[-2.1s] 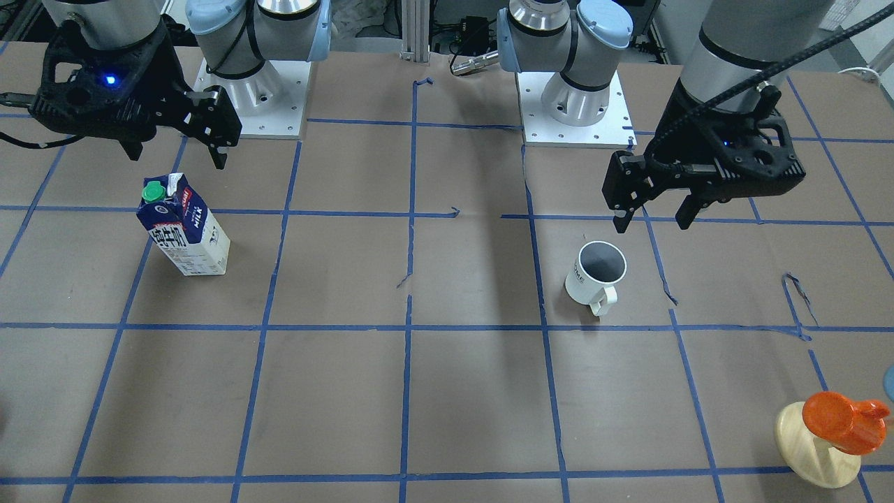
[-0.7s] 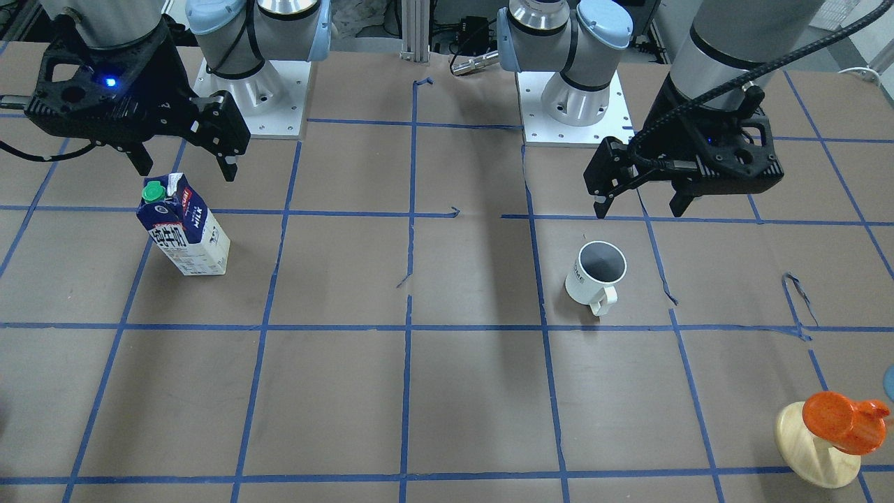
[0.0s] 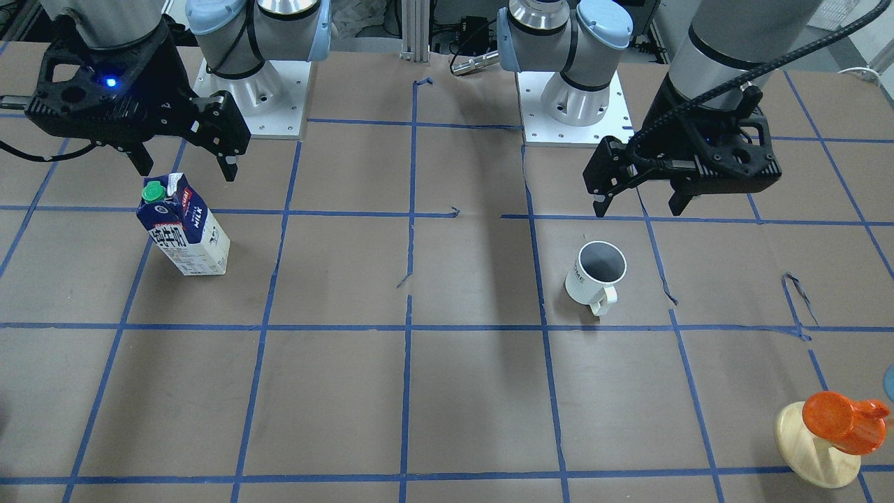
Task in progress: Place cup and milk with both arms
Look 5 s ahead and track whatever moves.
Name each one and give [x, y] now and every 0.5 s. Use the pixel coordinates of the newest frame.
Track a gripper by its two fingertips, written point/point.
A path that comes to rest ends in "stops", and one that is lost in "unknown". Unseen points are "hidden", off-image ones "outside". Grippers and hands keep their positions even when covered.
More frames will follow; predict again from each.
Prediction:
white mug: [596, 277] [596, 277] [596, 277] [596, 277] [596, 277] [596, 277] [596, 277] [592, 289] [572, 312] [510, 361] [452, 390]
robot's left gripper: [669, 211]/[600, 213] [669, 209]/[601, 211] [678, 209]/[609, 209] [707, 225]/[650, 222] [678, 255]/[629, 255] [645, 264]/[600, 261] [630, 274]/[603, 272] [618, 276]/[616, 276] [602, 298]/[599, 298] [534, 345]/[532, 347] [464, 380]/[461, 381]
robot's right gripper: [231, 177]/[153, 171] [231, 177]/[153, 171] [231, 176]/[153, 171] [230, 173]/[153, 167] [231, 170]/[153, 164] [231, 170]/[153, 164] [231, 169]/[153, 164] [231, 169]/[153, 164] [231, 170]/[153, 165] [228, 175]/[151, 170] [210, 177]/[135, 175]

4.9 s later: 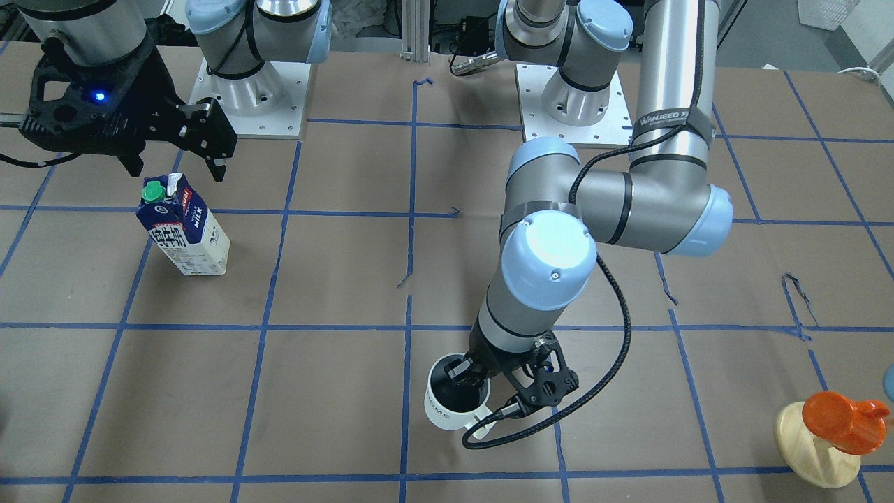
white mug: [457, 395] [440, 377] [423, 358] stops
blue and white milk carton: [184, 226] [184, 226] [184, 226] [184, 226] [184, 226] [184, 227] [184, 230] [195, 272] [209, 329] [242, 360] [297, 356]
robot's left gripper: [481, 377]/[479, 378] [433, 366]/[430, 367] [446, 347]/[444, 348] [449, 343]/[434, 348] [517, 331]/[463, 345] [643, 295]/[579, 295] [674, 219]/[604, 215] [683, 201]/[613, 202] [676, 208]/[606, 208] stops
robot's right gripper: [218, 177]/[142, 172] [180, 186]/[108, 186] [170, 195]/[111, 196] [193, 195]/[137, 198] [199, 201]/[146, 203] [191, 203]/[151, 204] [186, 204]/[153, 205] [169, 220]/[134, 221] [179, 294]/[137, 297] [273, 340]/[233, 340] [356, 333]/[319, 332]

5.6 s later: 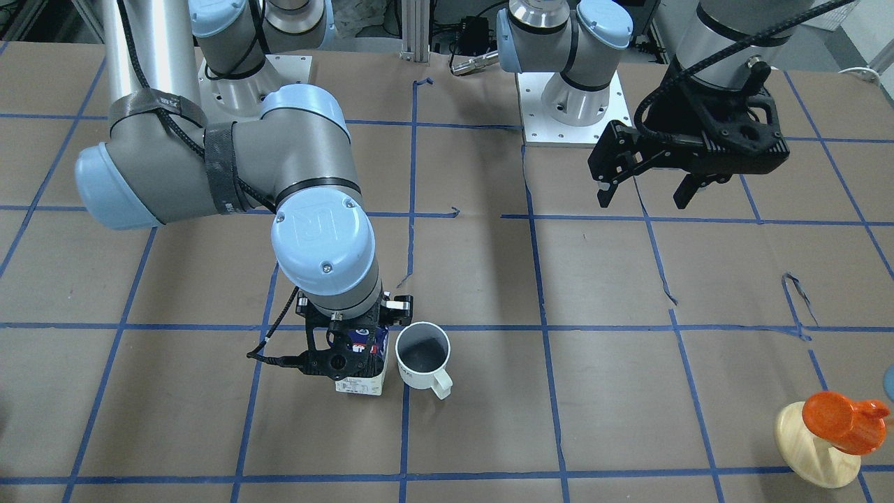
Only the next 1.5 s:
robot's right gripper: [381, 321]/[344, 319] [379, 318]/[340, 317] [366, 316]/[301, 311] [307, 236]/[231, 233]

